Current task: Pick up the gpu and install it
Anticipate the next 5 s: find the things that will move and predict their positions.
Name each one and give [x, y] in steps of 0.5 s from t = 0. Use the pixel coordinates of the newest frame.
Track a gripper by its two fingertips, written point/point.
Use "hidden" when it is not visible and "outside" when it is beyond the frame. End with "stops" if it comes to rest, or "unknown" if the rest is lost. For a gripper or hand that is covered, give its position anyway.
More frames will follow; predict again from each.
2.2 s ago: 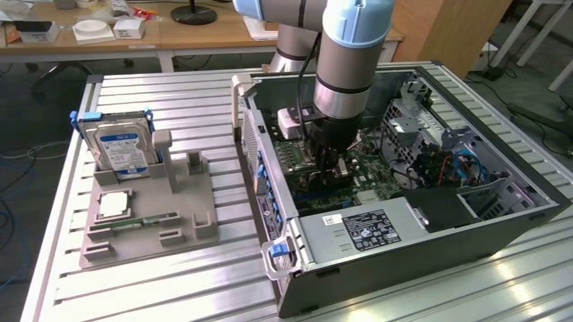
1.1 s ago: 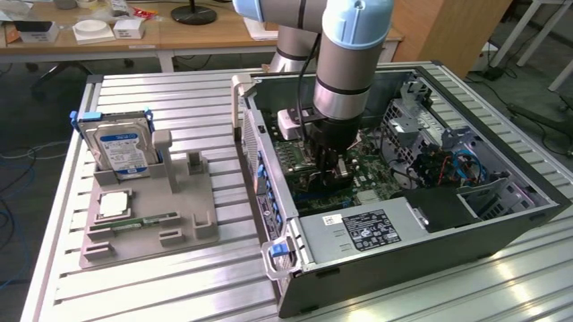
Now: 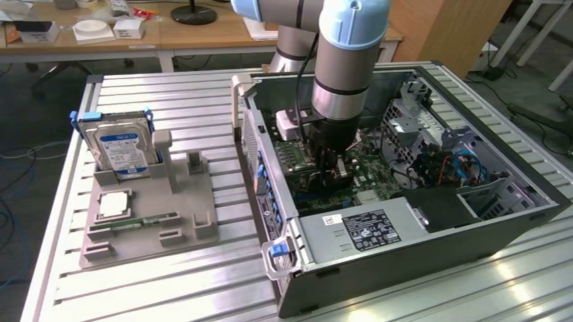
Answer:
gripper: [320, 182]/[323, 189] [320, 183]/[323, 190] [319, 184]/[322, 191] [319, 184]/[322, 191] [319, 184]/[322, 191] [319, 183]/[322, 191] [318, 180]/[324, 192] [319, 177]/[325, 190] [320, 174]/[326, 186] [321, 171]/[327, 183] [322, 166]/[329, 179]

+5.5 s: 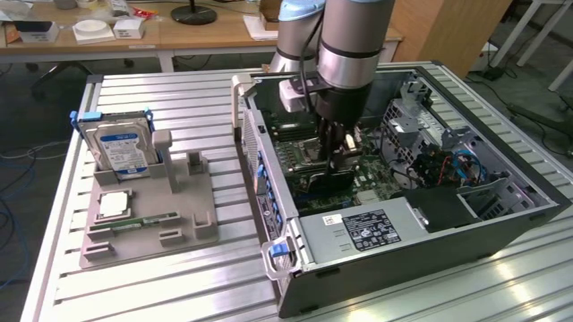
gripper: [324, 161]/[331, 173] [325, 159]/[331, 171] [326, 162]/[329, 168] [328, 165]/[328, 165] [328, 165]/[328, 165] [328, 165]/[328, 165] [328, 165]/[328, 165] [327, 165]/[327, 165] [328, 165]/[329, 165] [336, 164]/[336, 164] [341, 164]/[341, 164]

